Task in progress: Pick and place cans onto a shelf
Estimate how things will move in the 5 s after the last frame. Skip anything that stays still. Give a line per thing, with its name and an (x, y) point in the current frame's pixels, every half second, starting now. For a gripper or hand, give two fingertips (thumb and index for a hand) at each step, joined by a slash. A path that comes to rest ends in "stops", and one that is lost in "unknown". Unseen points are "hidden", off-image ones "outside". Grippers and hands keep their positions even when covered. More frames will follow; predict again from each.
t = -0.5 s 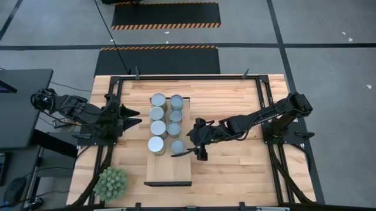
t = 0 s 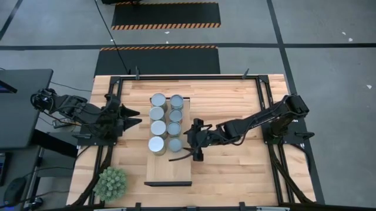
robot's right gripper: (183, 148)/(184, 134) (184, 147)/(185, 133) (189, 141)/(190, 129) (204, 133)/(203, 122) (221, 122)/(220, 112) (232, 118)/(231, 111) (236, 117)/(235, 111) (233, 120)/(232, 114) (231, 125)/(230, 119) stops

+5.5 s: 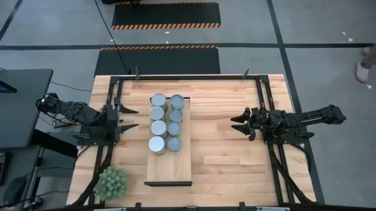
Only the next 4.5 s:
human hand: outside outside outside outside (0, 189)/(8, 176) (0, 192)/(3, 178) (0, 194)/(1, 180) (0, 195)/(1, 181) stops
robot's left gripper: (139, 112)/(139, 124) (143, 118)/(143, 128) stops

